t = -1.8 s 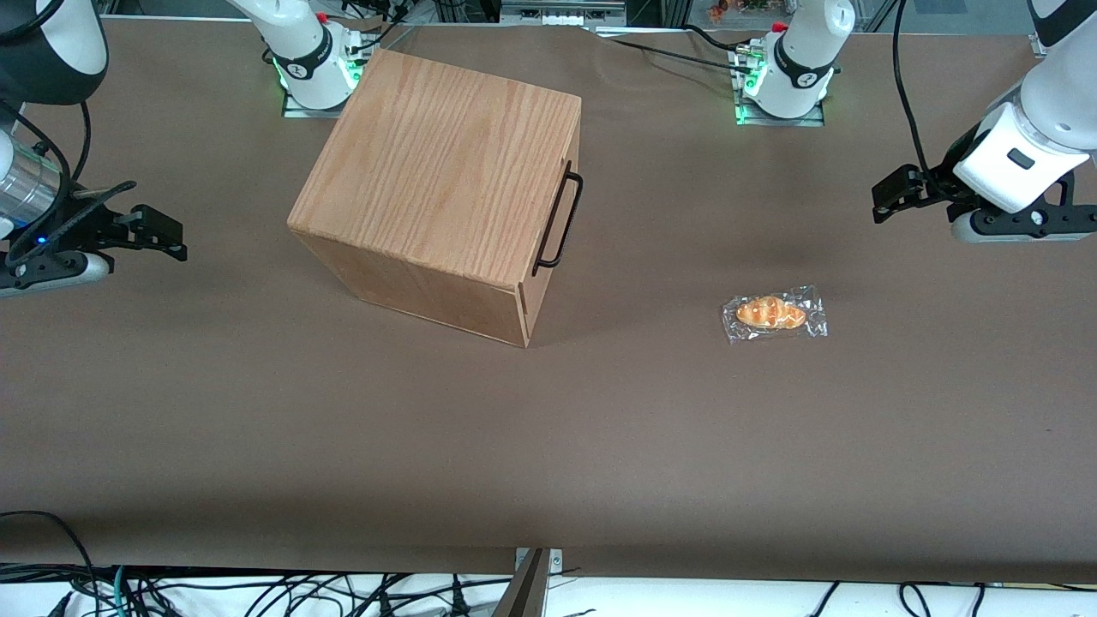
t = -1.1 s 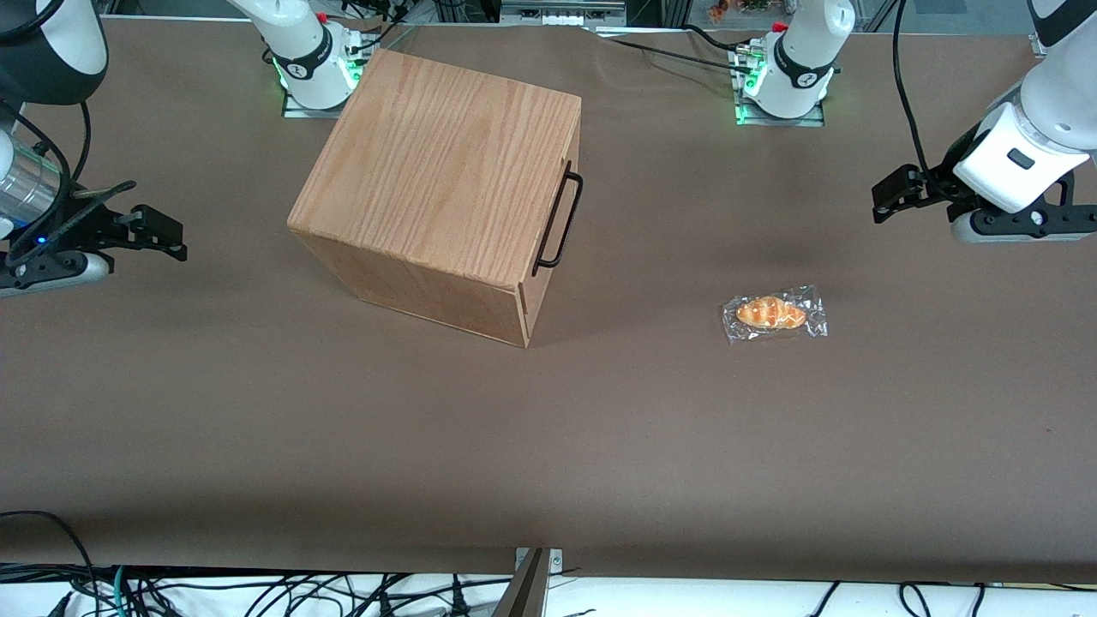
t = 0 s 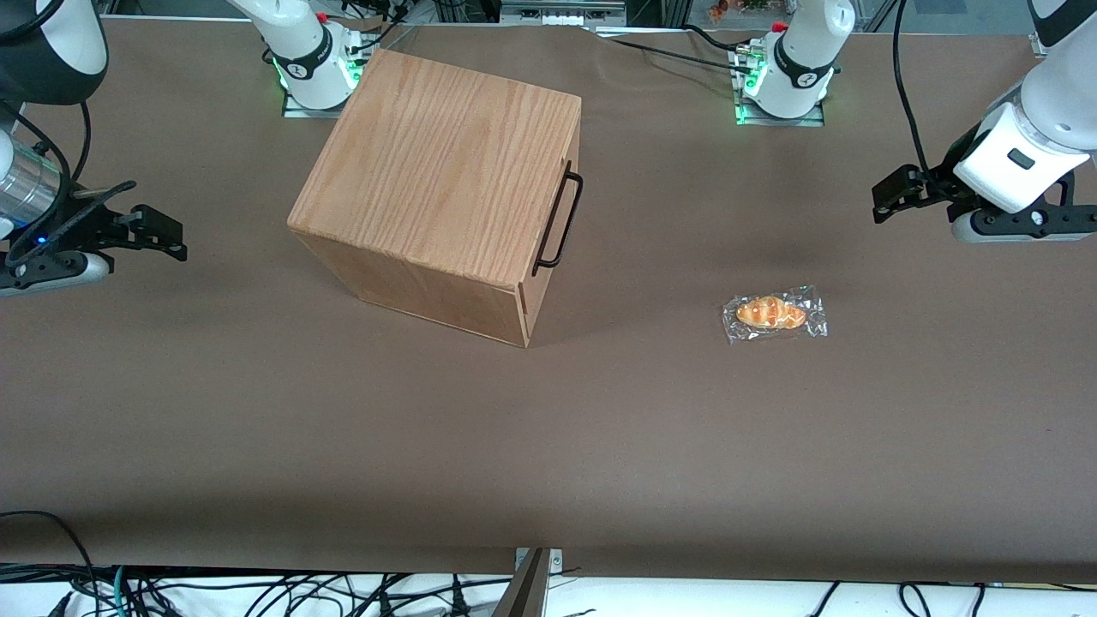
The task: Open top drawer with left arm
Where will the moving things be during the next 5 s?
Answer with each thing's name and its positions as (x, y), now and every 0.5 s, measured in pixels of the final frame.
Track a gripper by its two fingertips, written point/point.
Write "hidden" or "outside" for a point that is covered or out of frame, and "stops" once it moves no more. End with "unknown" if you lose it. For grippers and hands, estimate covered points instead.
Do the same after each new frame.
wooden top drawer with black handle: (468, 194) (468, 194) (468, 194) (468, 194) (468, 194) (468, 194) (468, 194) (468, 194) (477, 195) (500, 202) (515, 207)
gripper: (877, 216)/(946, 215) (828, 202)/(890, 206) (723, 201)/(777, 216) (623, 241)/(673, 260) (580, 236)/(628, 257) (569, 227)/(615, 249) (564, 220)/(609, 242) (563, 221)/(608, 243) (572, 226)/(616, 249) (594, 232)/(637, 258) (613, 239)/(655, 266)

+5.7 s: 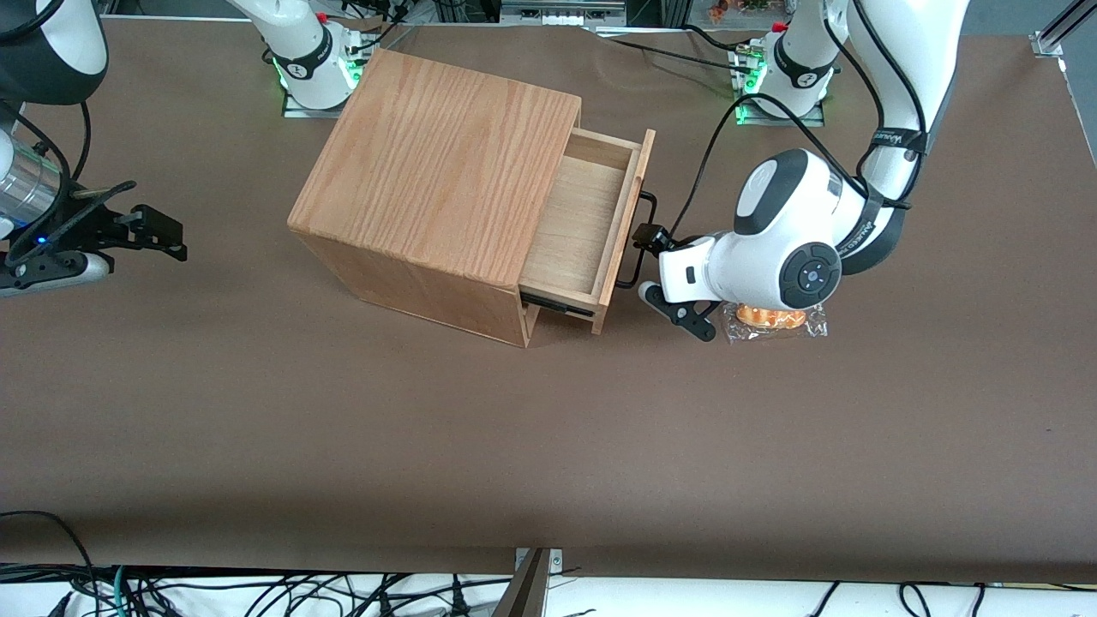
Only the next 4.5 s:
wooden top drawer with black handle: (538, 212) (548, 216) (558, 218) stops
gripper: (638, 243)/(677, 273) (649, 245)/(688, 275) (661, 246)/(698, 278) (672, 245)/(708, 278) (681, 221)/(718, 256) (744, 213)/(786, 247) (849, 225)/(903, 252) (893, 250)/(955, 271) (896, 242)/(963, 252) (898, 229)/(967, 239)

